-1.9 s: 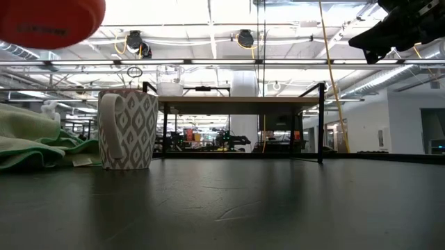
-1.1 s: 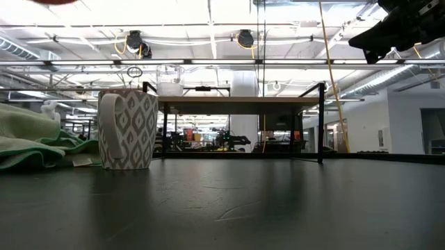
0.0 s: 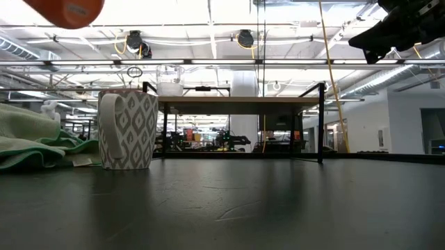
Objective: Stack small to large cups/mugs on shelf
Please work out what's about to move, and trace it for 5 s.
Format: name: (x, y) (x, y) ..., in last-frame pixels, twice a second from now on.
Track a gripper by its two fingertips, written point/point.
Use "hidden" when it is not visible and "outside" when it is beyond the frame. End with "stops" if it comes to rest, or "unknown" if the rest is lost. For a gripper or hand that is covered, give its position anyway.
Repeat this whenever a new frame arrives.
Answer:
orange mug: (63, 2) (133, 0) (156, 0) (177, 0) (188, 12) (191, 15) (200, 12) (211, 12) (212, 22) (213, 32) (214, 42)
left gripper: outside outside outside outside (187, 11)/(184, 13) (189, 13)/(186, 16) (198, 11)/(195, 13) (209, 11)/(207, 14) (210, 21)/(207, 23) (211, 30)/(208, 33) (211, 40)/(208, 42)

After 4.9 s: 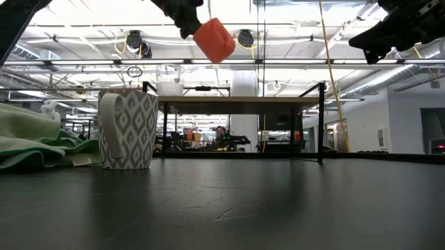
orange mug: (214, 40) (212, 51) (209, 62) (207, 73) (207, 74) (207, 75) (209, 75) (210, 76) (212, 77) (215, 77) (217, 78)
left gripper: (211, 38)/(209, 40) (209, 48)/(207, 50) (207, 58)/(204, 59) (205, 68)/(202, 69) (206, 69)/(203, 70) (206, 70)/(203, 71) (209, 71)/(206, 72) (210, 72)/(208, 73) (212, 73)/(209, 73) (215, 72)/(212, 73) (217, 73)/(215, 73)

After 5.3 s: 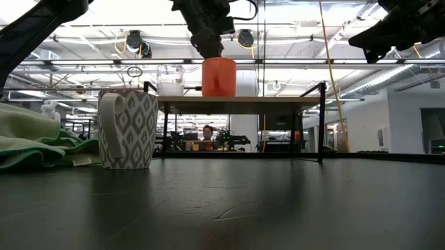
orange mug: (219, 78) (219, 78) (217, 73) (219, 73) (238, 81) (267, 105) (283, 133) (295, 134) (307, 134) stops
left gripper: (219, 73)/(216, 74) (219, 73)/(216, 74) (218, 73)/(214, 74) (220, 74)/(215, 75) (224, 76)/(220, 76) (224, 78)/(222, 77) (222, 79)/(219, 78) (230, 70)/(227, 69) (238, 60)/(236, 60) (249, 40)/(246, 41) (258, 22)/(255, 23)

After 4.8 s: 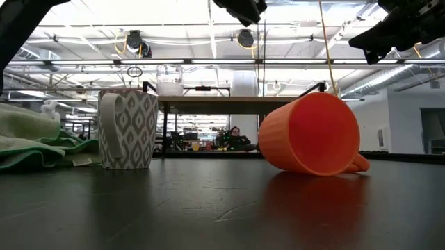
left gripper: (258, 22)/(255, 23) outside outside outside (135, 13)/(133, 17) (131, 42)/(129, 45) (127, 71)/(125, 74) (125, 82)/(123, 85) stops
right gripper: (349, 41)/(350, 44) (349, 41)/(350, 44) (353, 45)/(357, 49) (352, 45)/(356, 48) (352, 44)/(356, 48) (351, 45)/(355, 48) (350, 46)/(354, 49) (346, 37)/(350, 41) (339, 24)/(342, 28) (336, 24)/(339, 29) (336, 35)/(337, 39)

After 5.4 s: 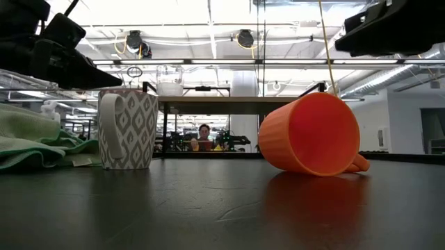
orange mug: (310, 134) (310, 134) (310, 134) (310, 134) (310, 134) (310, 134) (310, 134) (310, 134) (311, 134) (314, 131) (311, 124)
right gripper: (335, 44)/(337, 48) (343, 49)/(344, 53) (351, 54)/(352, 59) (360, 64)/(362, 69) (375, 91)/(377, 96) (378, 112)/(382, 118) (360, 117)/(363, 123) (347, 124)/(351, 129) (336, 129)/(339, 134) (328, 127)/(332, 132) (326, 122)/(329, 126)

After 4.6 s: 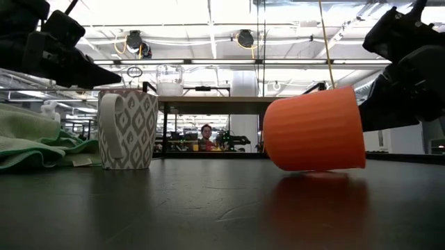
orange mug: (314, 131) (310, 122) (306, 113) (341, 60) (391, 67) (414, 92) (405, 99) (415, 103) (429, 111) (425, 119) (425, 125)
left gripper: (122, 76)/(120, 80) (121, 81)/(119, 84) (120, 85)/(118, 88) (120, 85)/(118, 88) (119, 85)/(117, 87) (119, 85)/(117, 87) (119, 85)/(117, 87) (118, 85)/(115, 87) stops
right gripper: (327, 127)/(330, 132) (326, 120)/(329, 125) (325, 114)/(328, 118) (354, 59)/(357, 63) (389, 64)/(395, 67) (411, 87)/(416, 89) (400, 93)/(405, 94) (405, 98)/(411, 99) (412, 107)/(418, 108) (406, 113)/(412, 114) (398, 109)/(404, 110)

